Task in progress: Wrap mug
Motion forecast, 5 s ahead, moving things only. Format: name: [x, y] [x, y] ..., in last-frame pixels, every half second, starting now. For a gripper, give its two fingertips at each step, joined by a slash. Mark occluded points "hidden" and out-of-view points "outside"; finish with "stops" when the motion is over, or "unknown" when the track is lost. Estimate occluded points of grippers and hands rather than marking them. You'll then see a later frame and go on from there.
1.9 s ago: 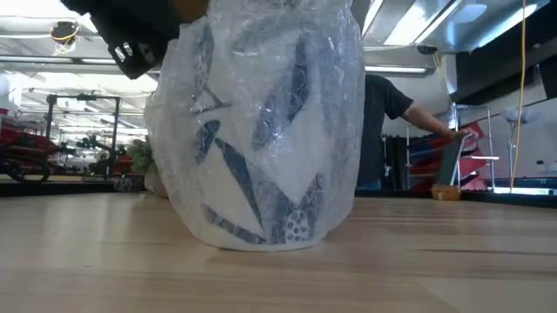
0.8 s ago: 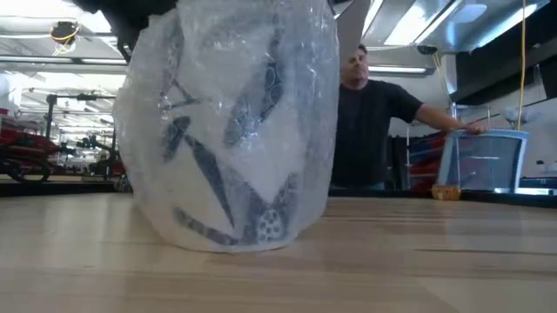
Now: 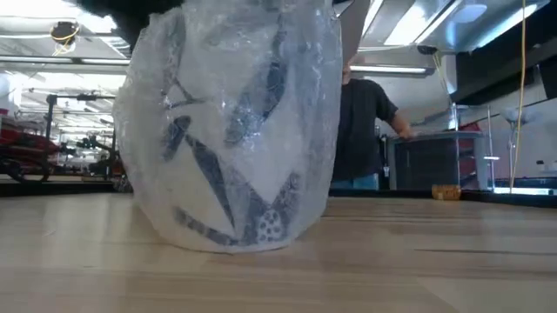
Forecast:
bubble-wrapped patterned mug: [229, 125] [231, 126] [229, 127] [232, 126] [234, 127] [235, 128] [236, 128] [239, 129] [246, 129] [266, 91] [258, 26]
left gripper: [202, 43]/[191, 48] [196, 57]/[170, 74] [196, 57]/[166, 74] [199, 57]/[170, 74] [200, 57]/[172, 74] [201, 57]/[173, 75] [202, 57]/[174, 76] [204, 55]/[176, 76] [207, 53]/[180, 74] outside outside
right gripper: outside [326, 19]/[305, 9] [315, 22]/[294, 14] [317, 13]/[298, 7] [324, 19]/[304, 10] [315, 42]/[299, 26] [306, 65]/[294, 42] [291, 84]/[286, 56] [271, 100]/[278, 69] [304, 54]/[311, 30] outside

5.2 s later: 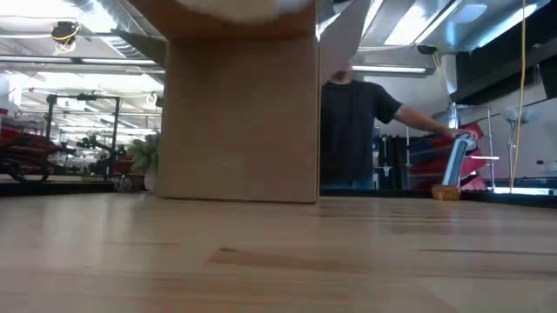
left gripper: outside outside outside outside [182, 43]/[176, 48] [178, 50]/[172, 54] [147, 27]/[142, 32] [111, 30]/[106, 35] [115, 43]/[112, 49] [135, 61]/[133, 67] [147, 64]/[144, 70]
right gripper: outside outside outside outside [307, 25]/[302, 17] [318, 9]/[312, 3] outside outside outside [428, 70]/[433, 68] [448, 68]/[451, 61]

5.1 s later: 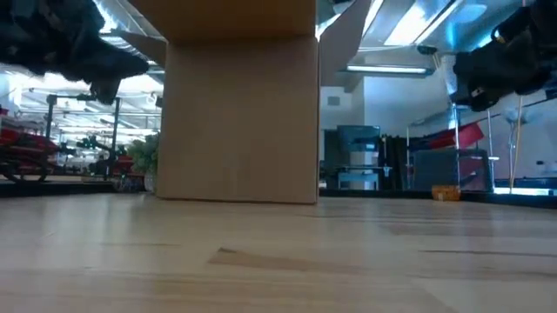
left gripper: [149, 64]/[146, 70] [147, 79]/[144, 84] [146, 72]/[144, 77] stops

